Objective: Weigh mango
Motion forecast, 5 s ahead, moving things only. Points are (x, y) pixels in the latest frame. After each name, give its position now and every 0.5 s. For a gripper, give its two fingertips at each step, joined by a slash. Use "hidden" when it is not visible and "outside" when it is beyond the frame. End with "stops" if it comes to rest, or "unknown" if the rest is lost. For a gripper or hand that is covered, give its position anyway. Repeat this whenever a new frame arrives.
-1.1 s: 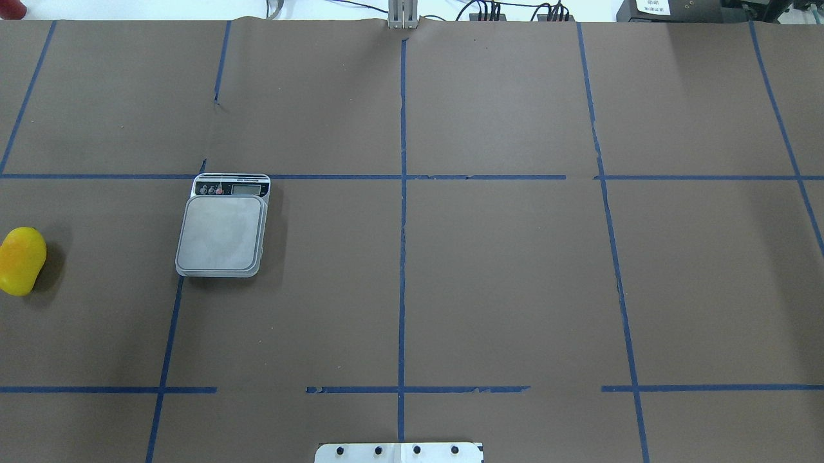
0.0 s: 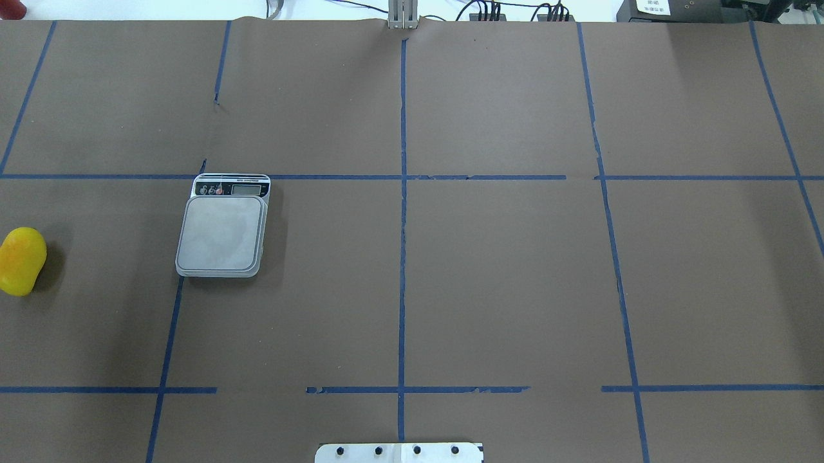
yellow mango: (21, 261) (21, 261) (21, 260) (22, 257) (73, 208) (144, 185) (211, 211) (220, 216) stops
black gripper: outside (27, 240)/(0, 243) (34, 248)/(0, 248) (46, 261)/(0, 257) (97, 211)/(48, 205) (166, 185)/(120, 181) (233, 212)/(189, 209) (235, 208)/(188, 206) (176, 169)/(125, 168) (76, 140)/(26, 132) outside

